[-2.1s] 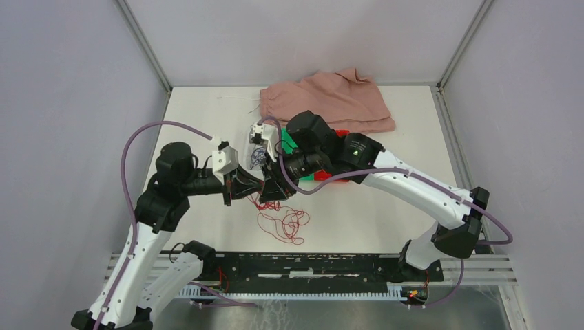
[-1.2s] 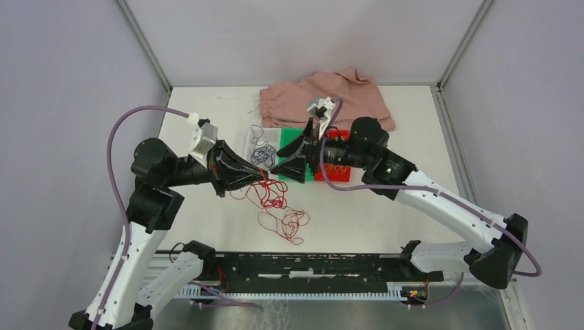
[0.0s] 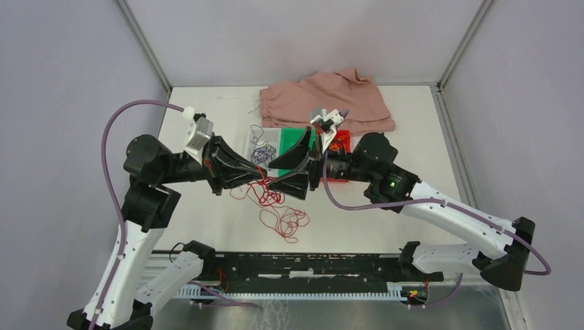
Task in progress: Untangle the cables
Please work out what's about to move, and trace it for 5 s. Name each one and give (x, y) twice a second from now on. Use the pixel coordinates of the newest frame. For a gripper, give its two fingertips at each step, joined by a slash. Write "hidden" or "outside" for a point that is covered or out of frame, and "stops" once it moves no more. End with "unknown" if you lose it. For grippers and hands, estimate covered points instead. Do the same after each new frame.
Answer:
red cable: (264, 190) (261, 186) (261, 180) (262, 171) (251, 157) (229, 142) (234, 147) (238, 151) (239, 149) (236, 144) (230, 151)
robot's left gripper: (268, 171)/(268, 171) (267, 167)/(267, 167) (265, 161)/(265, 161) (258, 152)/(258, 152) (252, 124)/(252, 124) (201, 63)/(201, 63) (210, 58)/(210, 58) (232, 83)/(232, 83) (231, 90)/(231, 90) (226, 88)/(226, 88) (205, 88)/(205, 88)
robot's right gripper: (266, 184)/(268, 165) (245, 181)/(250, 167) (251, 192)/(256, 185) (259, 199)/(264, 194) (269, 205)/(273, 200) (279, 213)/(284, 209) (283, 213)/(293, 201) (257, 177)/(266, 155) (247, 181)/(256, 167) (247, 169)/(256, 159) (272, 196)/(280, 190)

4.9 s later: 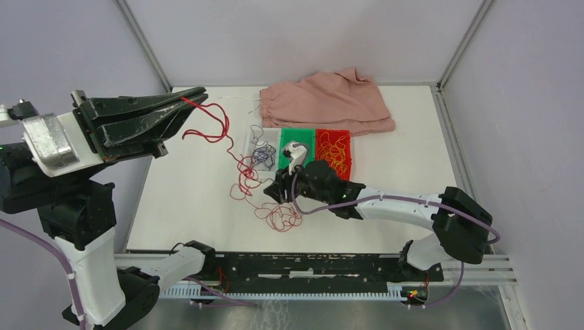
red cable: (230, 150) (230, 152) (229, 154) (229, 156) (229, 155) (230, 153) (233, 143) (236, 132) (228, 111) (220, 115) (214, 146)
robot's left gripper: (207, 88)/(207, 88) (217, 89)/(217, 89) (215, 88)/(215, 88) (211, 88)/(211, 88) (210, 88)/(210, 88) (211, 87)/(211, 87) (210, 87)/(210, 87) (209, 60)/(209, 60) (171, 6)/(171, 6) outside (190, 56)/(190, 56)
robot's right gripper: (265, 189)/(273, 183) (270, 189)/(277, 176) (256, 197)/(262, 182) (258, 192)/(258, 192) (266, 202)/(271, 182) (252, 206)/(254, 183) (258, 199)/(258, 199) (279, 202)/(279, 202) (291, 199)/(291, 199) (296, 195)/(298, 190) (257, 168)/(268, 144)

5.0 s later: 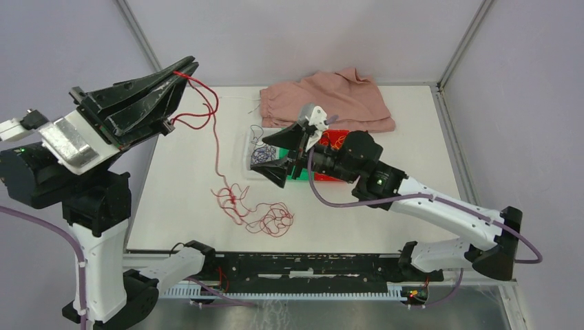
red cable: (214, 149) (219, 146) (232, 129) (228, 147) (228, 151) (231, 150) (255, 149) (287, 149) (287, 149) (282, 153) (281, 156)
robot's left gripper: (196, 56)/(196, 56) (213, 66)/(213, 66) (219, 69)/(219, 69) (222, 75)/(222, 75) (223, 76)/(223, 76) (223, 77)/(223, 77) (227, 88)/(250, 127) (253, 151)/(260, 179) (258, 157)/(261, 168) (261, 164)/(263, 171) (258, 161)/(258, 161)
robot's right gripper: (251, 165)/(262, 141) (231, 178)/(235, 159) (240, 182)/(246, 165) (248, 175)/(259, 154) (241, 182)/(244, 170) (233, 177)/(239, 160) (245, 155)/(245, 155) (266, 146)/(266, 146) (260, 150)/(260, 150) (258, 153)/(258, 153) (252, 161)/(252, 161)

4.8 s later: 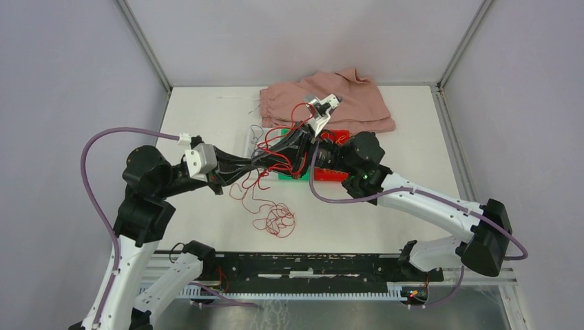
red cable: (276, 157) (290, 153) (301, 150) (299, 141) (297, 132) (295, 125) (297, 147) (299, 160) stops
robot's left gripper: (259, 161)/(259, 162) (250, 147)/(250, 147) (225, 129)/(225, 129) (223, 129)/(246, 153) (238, 149)/(255, 179) (233, 148)/(251, 176) (231, 148)/(251, 175) (232, 147)/(251, 175) (230, 148)/(250, 175) (234, 149)/(253, 176) (235, 153)/(253, 180)
robot's right gripper: (252, 161)/(252, 161) (268, 168)/(268, 168) (299, 161)/(299, 161) (295, 136)/(295, 136) (289, 114)/(289, 114) (292, 124)/(292, 124) (299, 138)/(305, 135) (307, 140)/(314, 136) (299, 142)/(309, 137) (309, 179)/(323, 172) (307, 182)/(314, 179)

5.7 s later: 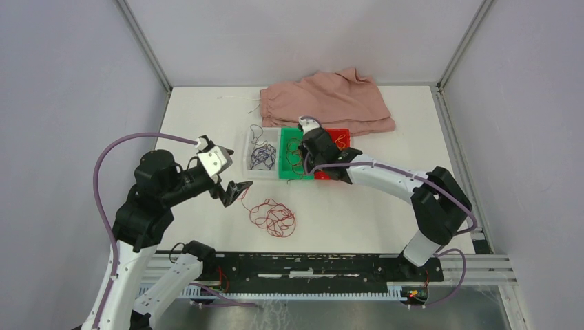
red cable: (271, 216) (271, 216) (271, 216) (271, 216) (271, 216) (271, 216) (275, 203) (273, 198) (272, 191) (274, 171) (271, 167)
robot's left gripper: (235, 153)/(253, 180) (234, 153)/(252, 181) (236, 154)/(253, 182) (252, 173)/(262, 200) (266, 195)/(267, 216) (276, 207)/(274, 220) (280, 179)/(280, 179) (274, 166)/(274, 166) (271, 170)/(271, 170) (272, 150)/(272, 150) (258, 108)/(258, 108)
robot's right gripper: (305, 163)/(305, 163) (299, 146)/(299, 146) (296, 157)/(308, 151) (290, 142)/(314, 132) (316, 153)/(340, 147) (319, 164)/(335, 159) (306, 173)/(321, 164) (284, 183)/(294, 169) (276, 170)/(288, 161) (269, 169)/(283, 160) (280, 184)/(293, 178)

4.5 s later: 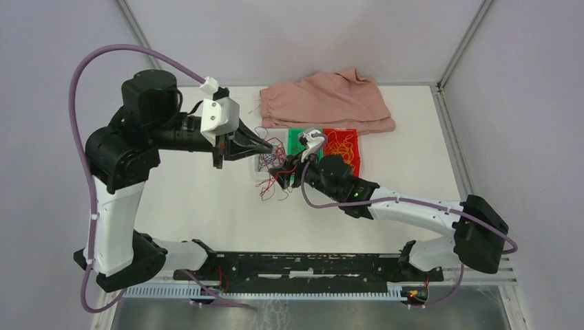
red cable: (274, 171) (271, 167) (252, 153) (215, 148) (209, 140) (235, 136) (265, 160) (290, 196) (286, 203) (284, 209) (285, 208)
robot's left gripper: (272, 150)/(272, 150) (259, 109)/(259, 109) (194, 38)/(194, 38) outside outside outside (209, 47)/(209, 47) (265, 149)/(268, 160) (270, 184)/(270, 206) (270, 170)/(276, 191) (279, 188)/(279, 190)
robot's right gripper: (269, 169)/(283, 160) (280, 184)/(292, 177) (292, 197)/(305, 192) (302, 201)/(315, 198) (268, 181)/(284, 163) (239, 185)/(251, 166) (260, 172)/(260, 172) (266, 169)/(266, 169) (271, 168)/(271, 168) (276, 170)/(276, 170) (277, 169)/(277, 169)

